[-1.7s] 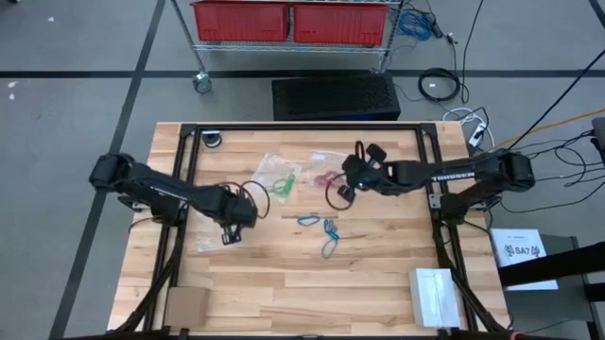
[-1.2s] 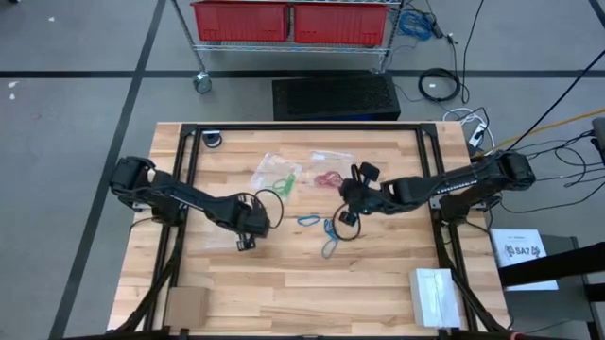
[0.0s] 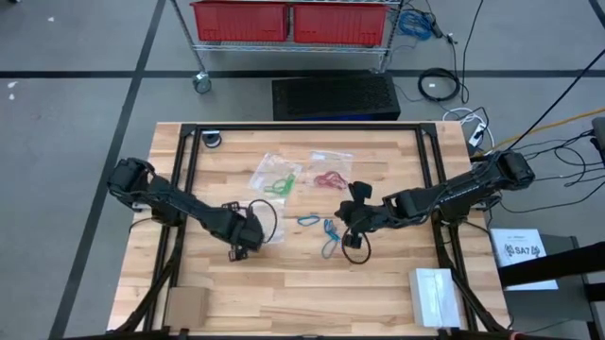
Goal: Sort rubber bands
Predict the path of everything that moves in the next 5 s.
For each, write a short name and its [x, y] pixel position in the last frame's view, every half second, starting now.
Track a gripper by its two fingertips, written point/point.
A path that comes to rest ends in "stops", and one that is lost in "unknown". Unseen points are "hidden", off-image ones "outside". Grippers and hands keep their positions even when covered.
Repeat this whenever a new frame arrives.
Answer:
clear zip bag: [264, 222] [271, 224] [278, 226] [285, 229] [287, 223] [290, 212] [292, 205] [292, 205] [295, 206] [301, 207] [301, 207]
robot's left gripper: [239, 231]/[239, 231] [262, 244]/[262, 244] [272, 233]/[272, 233] [278, 233]/[278, 233] [269, 222]/[269, 222] [273, 208]/[274, 212] [274, 193]/[277, 205] [276, 199]/[276, 202] [279, 203]/[279, 204] [285, 207]/[285, 207] [285, 207]/[285, 207]
robot's right gripper: [336, 213]/[336, 213] [323, 243]/[323, 243] [302, 250]/[301, 242] [296, 251]/[295, 243] [298, 243]/[298, 243] [309, 208]/[309, 208] [314, 202]/[314, 202] [314, 202]/[314, 202] [310, 204]/[311, 199] [288, 211]/[288, 202] [284, 209]/[284, 205]

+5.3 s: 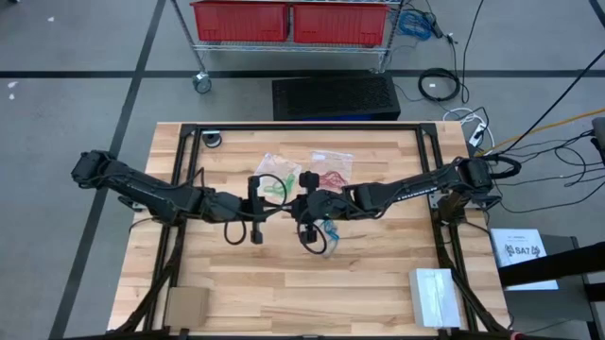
robot's right gripper: [285, 207]/[285, 206] [296, 207]/[296, 206] [312, 208]/[312, 207] [324, 207]/[325, 207] [317, 207]/[317, 201] [310, 213]/[311, 202] [309, 208]/[309, 207] [321, 207]/[321, 207] [322, 203]/[322, 201] [320, 213]/[322, 202] [314, 211]/[315, 202]

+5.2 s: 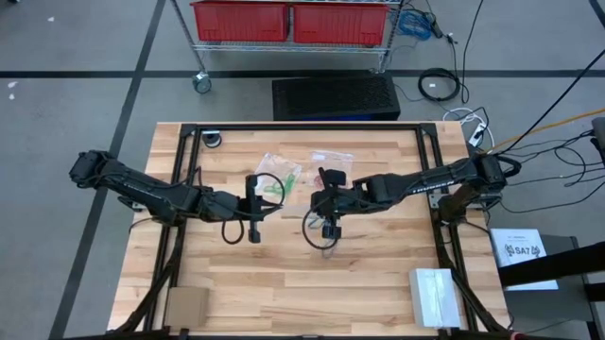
robot's right gripper: [315, 207]/[315, 205] [323, 208]/[323, 207] [325, 206]/[326, 201] [319, 209]/[320, 198] [306, 201]/[306, 201] [302, 204]/[302, 204] [301, 207]/[301, 207] [301, 206]/[301, 206] [300, 204]/[300, 204] [299, 207]/[299, 207] [298, 211]/[298, 211]

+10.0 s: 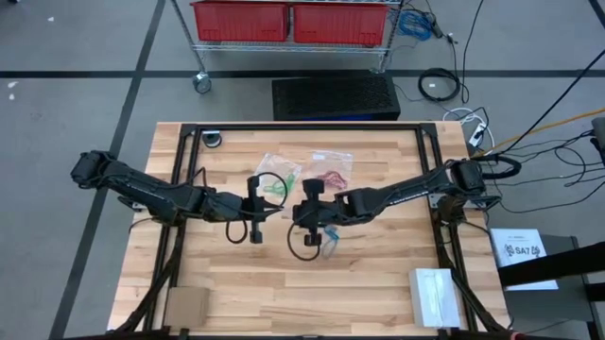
robot's right gripper: [295, 211]/[295, 211] [286, 209]/[287, 207] [286, 210]/[287, 207] [288, 216]/[290, 202] [291, 209]/[292, 206] [288, 207]/[289, 204] [297, 214]/[298, 201] [324, 227]/[323, 212] [336, 252]/[333, 239] [331, 252]/[327, 241] [324, 253]/[324, 253]

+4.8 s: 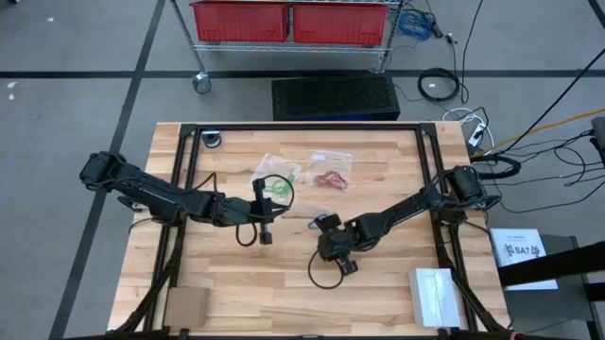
clear zip bag: [309, 210] [309, 210] [309, 210] [309, 210] [310, 210] [311, 210] [312, 211] [313, 210] [314, 208] [313, 200] [310, 193]
light blue rubber band: hidden [309, 248] [303, 214] [305, 211] [309, 212] [313, 213] [315, 213] [316, 212] [315, 209] [311, 201] [307, 195]
robot's left gripper: [290, 207]/[290, 207] [290, 207]/[290, 207] [290, 208]/[290, 208] [290, 208]/[290, 208] [291, 209]/[291, 209] [293, 208]/[293, 208] [293, 209]/[293, 209] [294, 208]/[294, 208] [296, 207]/[296, 207] [294, 195]/[294, 196] [289, 186]/[289, 186]
robot's right gripper: [328, 251]/[328, 250] [311, 245]/[311, 245] [307, 214]/[307, 214] [309, 208]/[309, 208] [308, 210]/[309, 205] [311, 214]/[312, 201] [336, 218]/[337, 205] [335, 216]/[336, 208] [330, 209]/[330, 208] [337, 213]/[338, 208] [339, 236]/[342, 225]

